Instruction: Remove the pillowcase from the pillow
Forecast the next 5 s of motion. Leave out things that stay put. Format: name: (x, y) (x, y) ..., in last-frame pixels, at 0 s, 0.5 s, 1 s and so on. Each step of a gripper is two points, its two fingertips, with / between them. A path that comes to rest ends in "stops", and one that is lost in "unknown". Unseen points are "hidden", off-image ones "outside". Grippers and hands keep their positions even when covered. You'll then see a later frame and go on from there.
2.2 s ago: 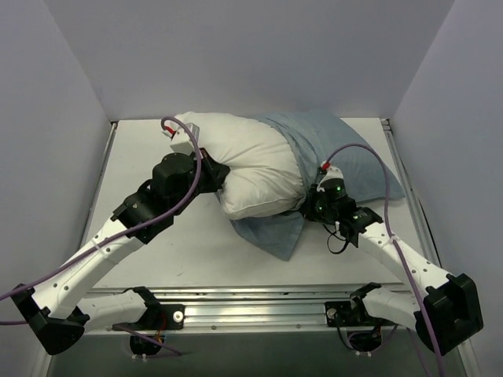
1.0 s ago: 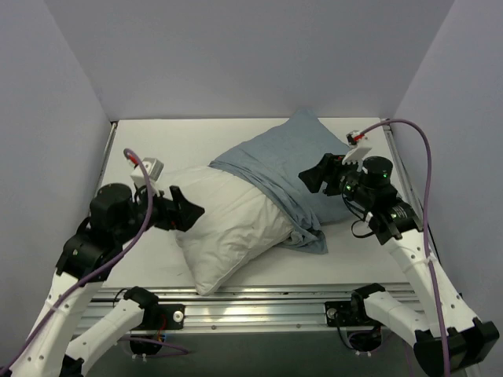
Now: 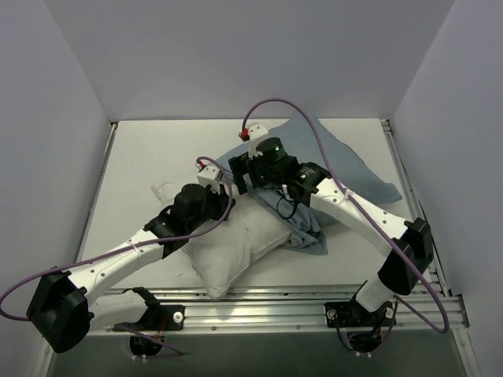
white pillow: (252, 207) (250, 213) (245, 219) (240, 220) (239, 217) (231, 206) (222, 197) (217, 193) (216, 190) (216, 189) (228, 196)
blue-gray pillowcase: (309, 177) (314, 191) (314, 200) (309, 199) (306, 194) (298, 181) (287, 167) (284, 162) (284, 162) (287, 165) (298, 167)
robot's left gripper: (233, 201)/(234, 201) (225, 206)/(225, 206) (202, 219)/(202, 219) (204, 207)/(209, 208) (218, 206)/(242, 218) (204, 197)/(229, 198) (234, 202)/(256, 221) (231, 207)/(254, 223) (239, 213)/(239, 213) (235, 209)/(235, 209) (226, 191)/(226, 191)
robot's right gripper: (235, 180)/(260, 166) (271, 162)/(273, 162) (298, 158)/(300, 159) (267, 150)/(283, 149) (290, 176)/(314, 174) (280, 188)/(301, 187) (267, 167)/(289, 165) (270, 175)/(292, 173) (270, 195)/(291, 190) (254, 211)/(270, 206) (297, 178)/(300, 178)

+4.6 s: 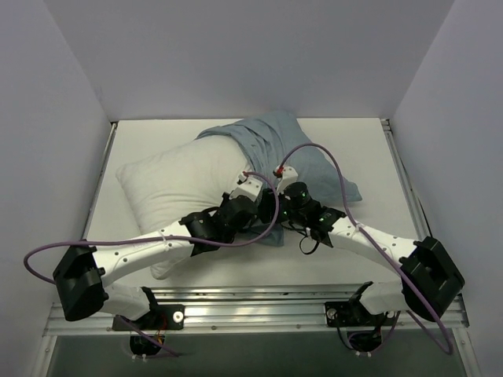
white pillow: (216, 189) (230, 197) (246, 206) (239, 223) (222, 224) (219, 222) (219, 222) (222, 215) (228, 202) (219, 214) (215, 218)
blue-gray pillowcase: (288, 165) (299, 167) (316, 168) (315, 195) (288, 187) (283, 180) (284, 179) (297, 175) (320, 173) (303, 177) (297, 177)
robot's left gripper: (234, 209)/(234, 209) (227, 188)/(227, 188) (241, 182)/(241, 182) (232, 183)/(232, 183) (182, 168)/(207, 164) (215, 202)/(240, 215) (221, 221)/(245, 236) (231, 223)/(231, 223) (197, 198)/(197, 198) (191, 206)/(199, 209) (218, 195)/(239, 214)
robot's right gripper: (256, 210)/(268, 207) (305, 170)/(307, 171) (321, 141)/(323, 142) (312, 122)/(315, 121) (255, 144)/(280, 139) (251, 175)/(280, 164) (249, 193)/(274, 183) (260, 183)/(262, 182) (332, 154)/(334, 155) (292, 155)/(295, 155) (282, 160)/(284, 160)

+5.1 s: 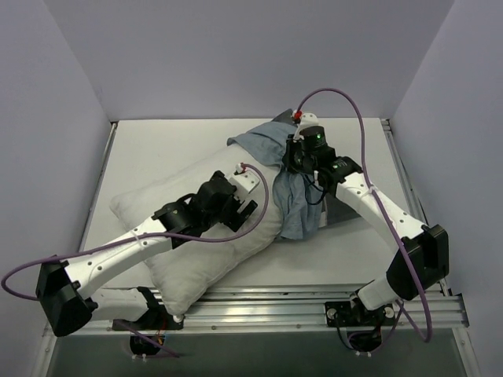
white pillow: (215, 218) (213, 218) (212, 217) (208, 219) (224, 221) (215, 212) (190, 185) (177, 171) (176, 182) stops
blue-gray pillowcase: (297, 177) (294, 173) (292, 169) (289, 161) (314, 149) (347, 155) (364, 143) (356, 141) (297, 191) (291, 196) (291, 196)
robot's left gripper: (223, 194)/(243, 213) (236, 201)/(239, 203) (236, 197)/(236, 197) (227, 197)/(227, 197) (196, 203)/(196, 203) (180, 196)/(180, 196) (160, 153)/(160, 153) (159, 146)/(159, 146) (135, 165)/(164, 158) (101, 166)/(135, 158) (49, 180)/(90, 168)
robot's right gripper: (282, 160)/(284, 160) (272, 162)/(288, 160) (280, 193)/(309, 188) (301, 205)/(304, 205) (354, 162)/(356, 163) (383, 145)/(385, 147) (401, 90)/(403, 92) (317, 109)/(321, 109) (240, 239)/(264, 224) (333, 131)/(367, 140) (422, 132)/(464, 154)

